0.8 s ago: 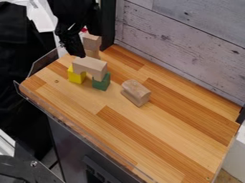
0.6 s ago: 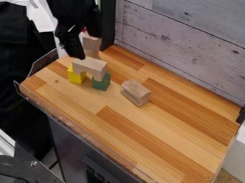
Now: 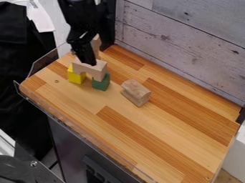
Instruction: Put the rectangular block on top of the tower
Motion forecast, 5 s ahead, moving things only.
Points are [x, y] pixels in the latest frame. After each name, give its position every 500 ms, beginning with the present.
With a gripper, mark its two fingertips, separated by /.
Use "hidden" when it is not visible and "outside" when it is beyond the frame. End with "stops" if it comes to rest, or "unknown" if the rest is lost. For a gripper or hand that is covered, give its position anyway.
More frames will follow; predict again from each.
rectangular wooden block: [136, 92] [136, 92] [136, 92] [136, 92] [136, 92] [136, 92] [136, 92] [136, 92] [136, 92] [136, 76] [122, 58]
black robot gripper: [92, 65]/[107, 43] [111, 74]/[131, 55] [124, 79]/[145, 60] [127, 84]/[147, 67] [128, 89]/[148, 73] [130, 94]/[149, 79] [129, 96]/[149, 82] [129, 100]/[146, 86] [131, 102]/[144, 88] [132, 88]/[144, 73] [119, 69]/[130, 54]

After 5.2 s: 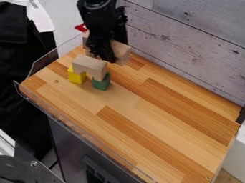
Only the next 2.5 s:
rectangular wooden block: [115, 52] [99, 49] [91, 49] [87, 52] [87, 55] [88, 56]
black robot gripper: [112, 62]/[123, 47] [96, 59]/[106, 43] [89, 59]/[98, 43] [85, 62]/[94, 46] [85, 65]/[94, 49] [87, 69]/[97, 47]

